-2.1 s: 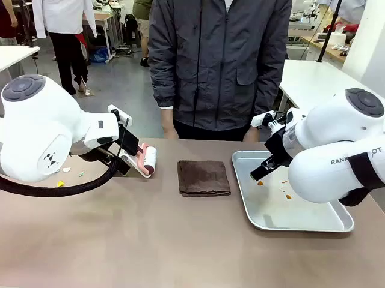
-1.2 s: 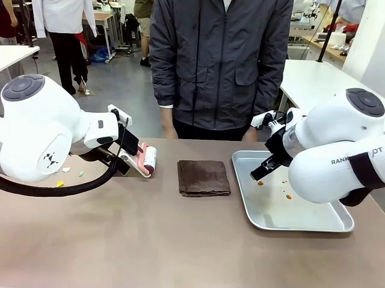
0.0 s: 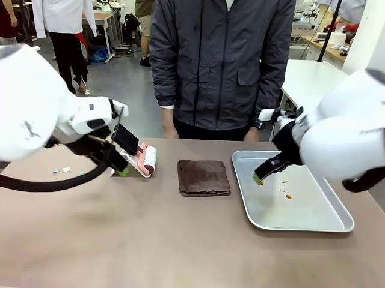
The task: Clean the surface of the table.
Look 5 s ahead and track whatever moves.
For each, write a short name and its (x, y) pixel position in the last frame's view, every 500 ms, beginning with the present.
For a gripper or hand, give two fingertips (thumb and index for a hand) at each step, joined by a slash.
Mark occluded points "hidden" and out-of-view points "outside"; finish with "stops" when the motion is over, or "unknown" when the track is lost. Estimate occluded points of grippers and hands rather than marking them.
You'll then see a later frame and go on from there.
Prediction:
robot's left gripper: (124, 174)/(101, 163) (97, 145)/(70, 148) (47, 121)/(35, 142) outside (18, 122)/(15, 150) (13, 122)/(12, 151) (40, 111)/(32, 137) (84, 108)/(66, 129) (103, 121)/(83, 138) (114, 120)/(96, 138) (115, 120)/(97, 139)
robot's right gripper: (278, 170)/(256, 178) (301, 155)/(282, 142) (352, 143)/(349, 114) (371, 164)/(375, 134) (375, 175)/(379, 146) (374, 176)/(378, 146) (363, 160)/(356, 134) (293, 152)/(272, 135) (248, 171)/(223, 167) (232, 188)/(205, 182) (232, 187)/(205, 180)

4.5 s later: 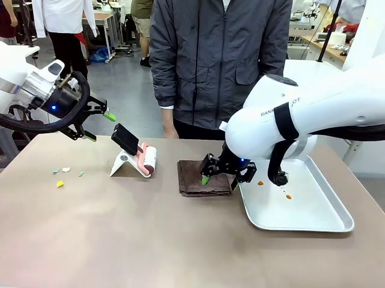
pink lint roller with black handle: (137, 150) (137, 150) (137, 150) (137, 150) (137, 150) (137, 150) (139, 148) (145, 145) (142, 141) (128, 125) (102, 112)
brown cloth: (204, 178) (204, 178) (204, 178) (204, 178) (204, 178) (204, 178) (204, 178) (203, 178) (203, 177) (210, 168) (225, 162)
robot's left gripper: (114, 120)/(96, 138) (115, 120)/(97, 139) (119, 122)/(101, 141) (125, 120)/(108, 139) (129, 121)/(113, 140) (134, 124)/(119, 141) (135, 126)/(124, 138) (132, 130)/(128, 135) (132, 130)/(128, 135) (128, 124)/(124, 129) (85, 93)/(83, 101)
robot's right gripper: (232, 188)/(205, 182) (232, 187)/(205, 180) (233, 181)/(207, 174) (229, 175)/(204, 169) (228, 176)/(204, 170) (225, 179)/(205, 174) (217, 179)/(212, 178) (213, 178)/(210, 177) (212, 178)/(210, 177) (206, 164)/(204, 162) (221, 148)/(220, 146)

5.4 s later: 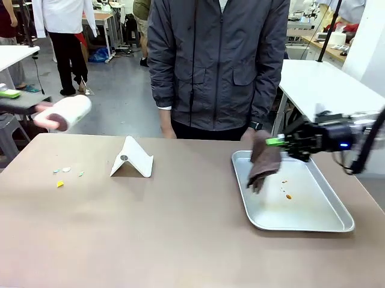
pink lint roller with black handle: (45, 110) (2, 132) (2, 135) (2, 135) (2, 135) (2, 134) (2, 134) (3, 139) (7, 153) (13, 167) (20, 172)
brown cloth: (265, 160) (328, 147) (339, 157) (342, 161) stops
hand on the left: (176, 144)/(170, 152) (176, 144)/(170, 152) (175, 144)/(170, 152) (178, 135)/(174, 143) (182, 119)/(181, 127) (158, 114)/(148, 122) (117, 120)/(91, 129) (116, 121)/(90, 130) (116, 121)/(90, 130) (116, 121)/(90, 130) (124, 125)/(103, 133)
robot's left gripper: (15, 98)/(18, 107) outside outside outside outside outside outside outside outside outside outside
robot's right gripper: (269, 146)/(269, 143) (336, 134)/(337, 131) (354, 150)/(356, 148) (351, 151)/(352, 148) stops

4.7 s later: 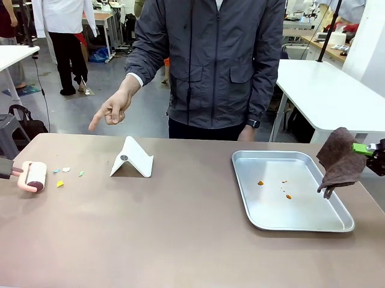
pink lint roller with black handle: (15, 173) (23, 172) (31, 171) (38, 169) (45, 164) (51, 159) (18, 152) (5, 154) (2, 158) stops
yellow paper scrap: (60, 184) hidden hidden hidden hidden (81, 161) (22, 148) hidden hidden hidden hidden
blue paper scrap: (56, 171) (60, 169) (64, 167) (67, 166) hidden hidden (32, 135) (16, 143) (5, 149) stops
hand on the left: (115, 121)/(90, 130) (130, 128)/(112, 136) (145, 134)/(133, 142) (156, 140)/(150, 148) (152, 143)/(146, 152) (148, 147)/(142, 155) (152, 144)/(147, 152) (165, 142)/(160, 151) (174, 141)/(168, 150) stops
hand on the right: (238, 143)/(242, 151) (231, 143)/(236, 151) (225, 143)/(229, 150) (221, 142)/(225, 150) (225, 142)/(229, 150) (230, 142)/(234, 149) (228, 143)/(231, 150) (235, 142)/(239, 150) (242, 142)/(246, 150) stops
robot's left gripper: outside outside (3, 166)/outside (19, 164)/(16, 169) (46, 160)/(42, 165) (41, 156)/(38, 162) outside outside outside stops

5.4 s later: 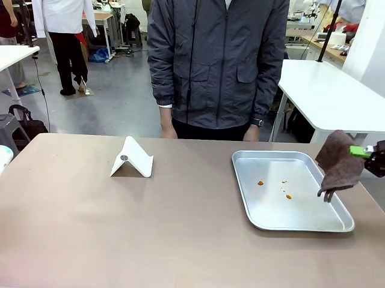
brown cloth: (340, 164) (328, 173) (315, 182) (303, 185) (291, 186) (277, 187) (264, 187) (265, 187) (279, 187) (290, 186) (296, 179)
robot's right gripper: (348, 154)/(349, 151) (334, 162)/(333, 161) (320, 173)/(319, 172) (306, 180)/(305, 179) (290, 184)/(289, 184) (273, 183)/(272, 182) (257, 183)/(256, 183) (257, 183)/(256, 183) (282, 183)/(281, 182) (300, 182)/(299, 181) (295, 167)/(295, 165)

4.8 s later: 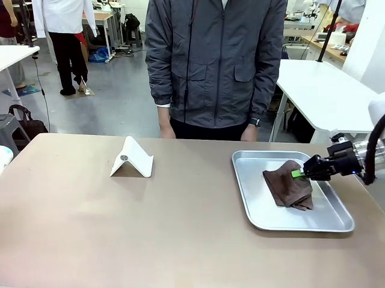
pink lint roller with black handle: (3, 158) (3, 158) (3, 158) (3, 158) (3, 158) (3, 158) (3, 158) (4, 158) (36, 141) (96, 137) (122, 140)
brown cloth: (289, 185) (307, 168) (321, 160) (330, 164) (333, 166) (333, 166) (333, 166) (334, 163) (281, 147) (226, 152) (206, 170)
yellow paper scrap: hidden hidden hidden hidden hidden hidden hidden hidden (78, 142) (125, 146) (144, 152)
blue paper scrap: (7, 149) (7, 149) (7, 149) (7, 149) (7, 149) (7, 149) (7, 149) (10, 146) (71, 132) (128, 133) (147, 140)
robot's left gripper: outside outside outside outside outside outside outside outside outside (79, 122)/(75, 129) (112, 125)/(106, 129)
robot's right gripper: (295, 177)/(294, 176) (310, 153)/(311, 151) (337, 147)/(339, 144) (343, 151)/(345, 149) (342, 152)/(344, 149) (342, 151)/(344, 149) (342, 151)/(344, 149) (345, 151)/(347, 149) (297, 136)/(298, 134) (224, 136)/(224, 134) (203, 158)/(203, 156)

